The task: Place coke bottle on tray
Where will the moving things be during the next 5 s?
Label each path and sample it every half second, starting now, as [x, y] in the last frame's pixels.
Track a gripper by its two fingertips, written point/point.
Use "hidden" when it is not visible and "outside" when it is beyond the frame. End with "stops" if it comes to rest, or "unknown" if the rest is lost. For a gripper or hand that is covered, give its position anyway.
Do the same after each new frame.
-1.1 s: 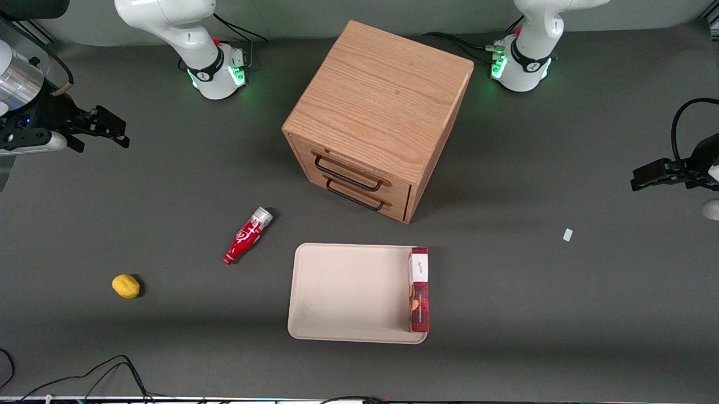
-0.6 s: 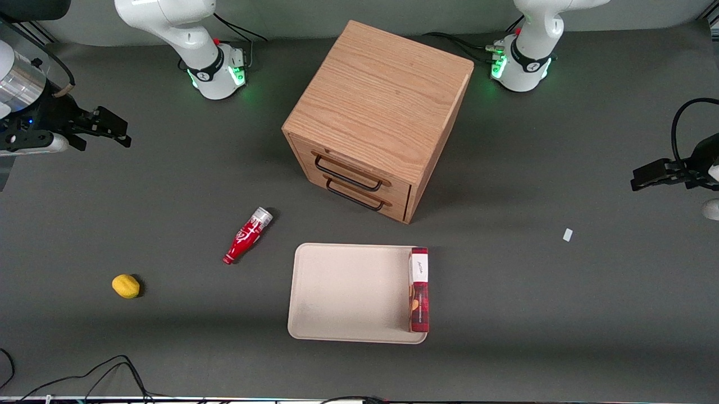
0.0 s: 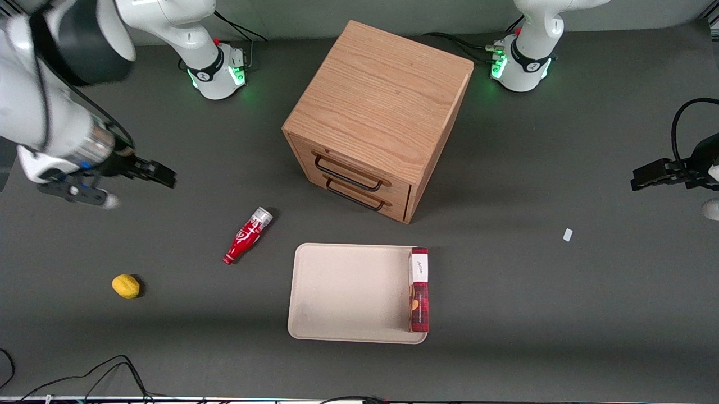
red coke bottle: [248, 235] [248, 235] [248, 235] [248, 235] [248, 235] [248, 236] [236, 241] [214, 243] [246, 255] [291, 289] [305, 295]
gripper: [140, 178]/[176, 187] [196, 216]/[223, 233] [233, 224]/[254, 243] [237, 223]/[258, 241] [242, 228]/[257, 241] [244, 230]/[256, 240] [234, 236]/[247, 246] [201, 235]/[221, 244] [240, 252]/[263, 251] [282, 289]/[302, 285] [296, 294]/[314, 290]

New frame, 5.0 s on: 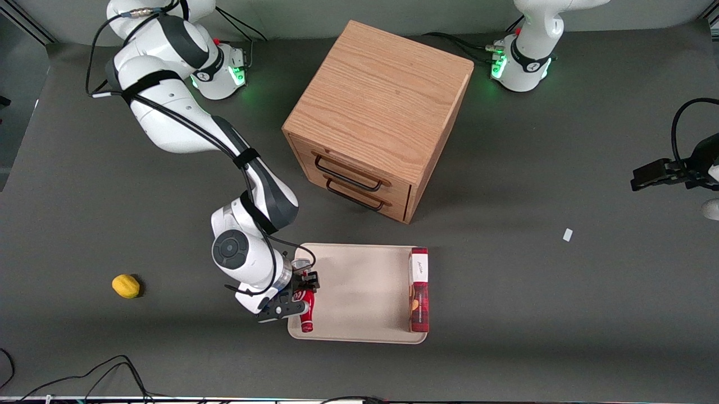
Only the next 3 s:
red coke bottle: [306, 295] [309, 296] [313, 296] [319, 296] [324, 296] [328, 296] [332, 295]
gripper: [296, 294]/[314, 290] [301, 295]/[318, 294] [296, 296]/[321, 294] [292, 302]/[322, 299] [244, 292]/[278, 287] [173, 237]/[212, 234] [130, 170]/[169, 168]

